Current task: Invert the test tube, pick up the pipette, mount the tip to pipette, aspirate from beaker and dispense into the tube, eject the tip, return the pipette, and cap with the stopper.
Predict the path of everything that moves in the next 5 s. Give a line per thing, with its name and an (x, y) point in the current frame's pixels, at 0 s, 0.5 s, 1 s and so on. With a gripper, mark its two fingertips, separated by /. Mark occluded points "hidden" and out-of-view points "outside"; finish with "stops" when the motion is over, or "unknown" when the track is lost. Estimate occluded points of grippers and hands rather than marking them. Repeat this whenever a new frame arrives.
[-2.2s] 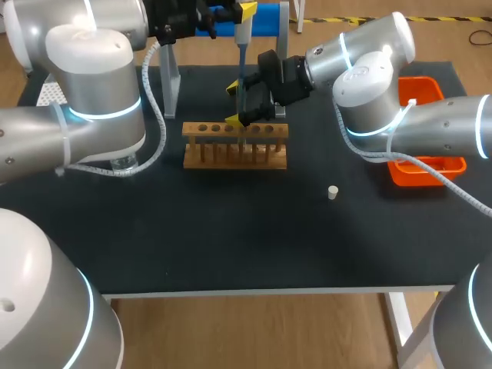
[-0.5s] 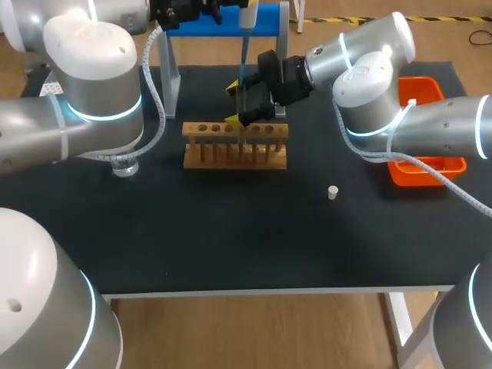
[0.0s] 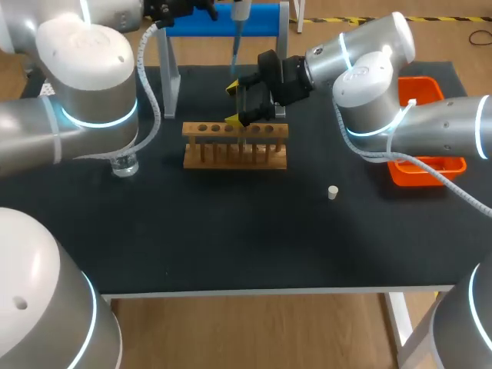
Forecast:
white and blue pipette: (241, 7) (198, 38) (211, 84) (233, 99) (240, 98) stops
clear pipette tip: (233, 68) (191, 111) (210, 154) (234, 163) stops
robot's left gripper: outside (203, 14)/(210, 22) (215, 76)/(220, 83) (242, 80)/(247, 89) (246, 80)/(250, 89) stops
robot's right gripper: (224, 122)/(225, 95) (224, 122)/(225, 95) (224, 122)/(225, 95) (224, 122)/(225, 95) (224, 122)/(225, 95) (225, 122)/(225, 95) (244, 127)/(243, 100) (266, 129)/(263, 100) (279, 137)/(273, 105) (263, 126)/(256, 96) (247, 124)/(240, 94)

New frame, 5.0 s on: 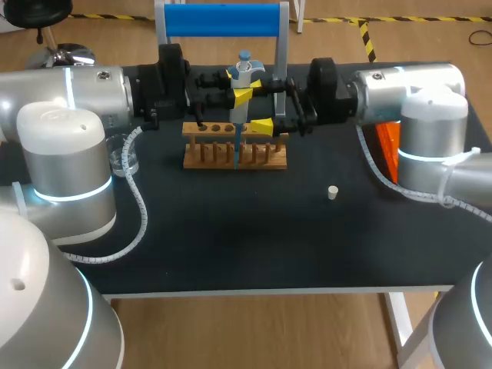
white and blue pipette: (241, 99) (241, 99) (241, 99) (240, 98) (244, 95) (278, 90) (315, 81) (358, 70) (401, 58) (427, 54) (443, 55)
clear pipette tip: (236, 162) (236, 162) (236, 162) (234, 161) (241, 161) (273, 155) (307, 146) (344, 134) (380, 122) (404, 118) (418, 119)
robot's left gripper: (248, 81)/(252, 90) (248, 81)/(252, 90) (248, 81)/(252, 90) (248, 80)/(251, 88) (245, 71)/(256, 98) stops
robot's right gripper: (247, 124)/(240, 94) (236, 120)/(229, 91) (228, 117)/(222, 91) (225, 109)/(223, 100) (229, 107)/(227, 99) (256, 102)/(254, 93) (300, 94)/(298, 85) (343, 78)/(341, 70) (388, 65)/(385, 57) (422, 62)/(419, 54) (438, 65)/(435, 57)

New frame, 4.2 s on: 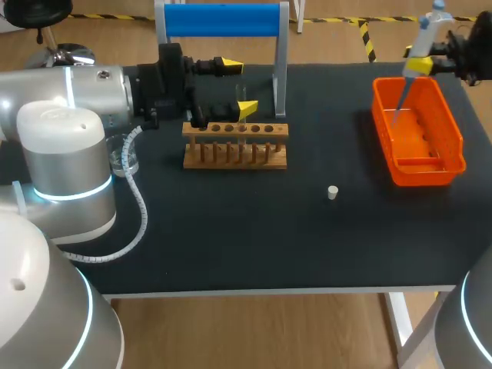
white and blue pipette: (418, 54) (434, 55) (449, 56) (459, 56) stops
clear pipette tip: (395, 118) (410, 118) (424, 119) (433, 119) stops
robot's left gripper: (244, 69)/(257, 101) (244, 69)/(257, 101) (244, 69)/(257, 101) (244, 69)/(257, 101) (244, 69)/(257, 101) (244, 69)/(257, 101) (244, 69)/(257, 101) (269, 61)/(285, 94) (322, 34)/(343, 65) (381, 18)/(405, 47) (416, 20)/(433, 38)
robot's right gripper: (404, 62)/(401, 54) (429, 63)/(426, 56) (442, 63)/(438, 55) (450, 63)/(445, 55) stops

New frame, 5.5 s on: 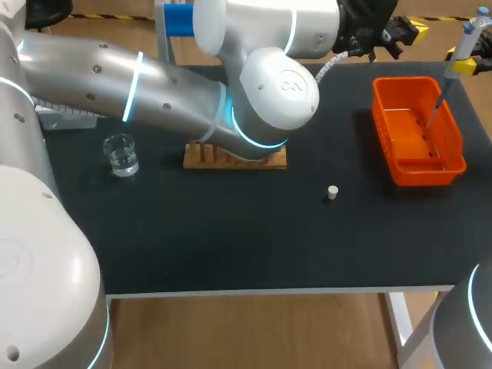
robot's left gripper: (427, 28)/(427, 29) (442, 22)/(442, 22) (462, 13)/(462, 13) (469, 10)/(469, 10) (474, 10)/(474, 10) (478, 15)/(478, 15) (480, 14)/(480, 14) (477, 17)/(477, 17) (476, 20)/(476, 20) (475, 23)/(475, 23) (473, 26)/(473, 26)

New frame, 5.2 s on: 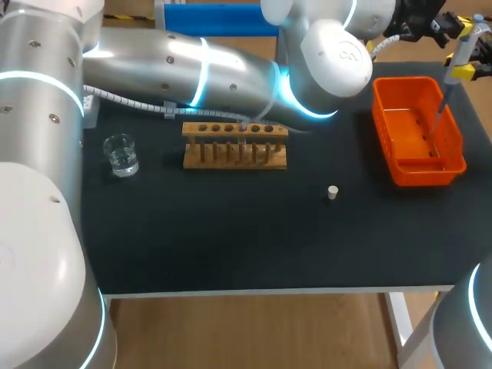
white and blue pipette: (460, 63) (460, 63) (460, 61) (460, 57) (460, 57) (460, 57) (460, 57) (460, 57) (458, 57) (444, 60) (430, 62)
clear pipette tip: (435, 124) (433, 141) hidden hidden hidden hidden hidden hidden hidden hidden hidden
robot's left gripper: (473, 26)/(473, 26) (471, 29)/(471, 29) (473, 19)/(473, 19) outside/(484, 7) outside/(457, 11) (397, 15)/(410, 41) (341, 47)/(356, 73) (304, 55)/(319, 83) (296, 57)/(311, 85) stops
robot's right gripper: (450, 69)/(445, 62) (450, 69)/(445, 62) (451, 66)/(446, 59) (451, 64)/(446, 57) (451, 64)/(446, 57) (451, 64)/(446, 57) (451, 64)/(446, 57) (451, 64)/(446, 57) (451, 64)/(446, 57) (451, 64)/(446, 57) (439, 68)/(433, 60)

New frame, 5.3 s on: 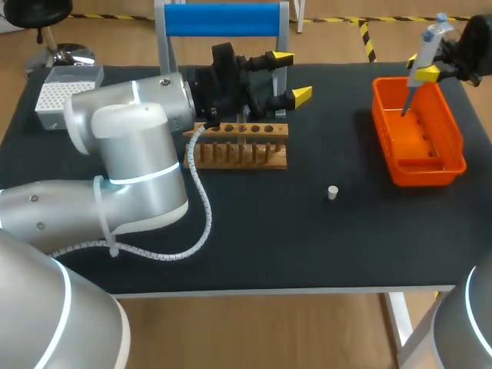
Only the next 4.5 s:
white and blue pipette: (422, 64) (374, 76) (349, 84) (326, 89) (308, 89) (296, 88) (291, 90) (289, 93) stops
robot's left gripper: (295, 59)/(311, 88) (293, 64)/(310, 92) (293, 66)/(309, 95) (292, 65)/(308, 94) (292, 65)/(308, 94) (292, 65)/(308, 94) (293, 66)/(308, 94) (297, 74)/(301, 82) stops
robot's right gripper: (414, 73)/(408, 66) (364, 86)/(358, 79) (337, 94)/(333, 86) (314, 101)/(310, 93) (297, 100)/(293, 92) (283, 100)/(279, 92) (278, 101)/(274, 93) (277, 104)/(273, 96) (282, 107)/(272, 88) (304, 105)/(290, 76)

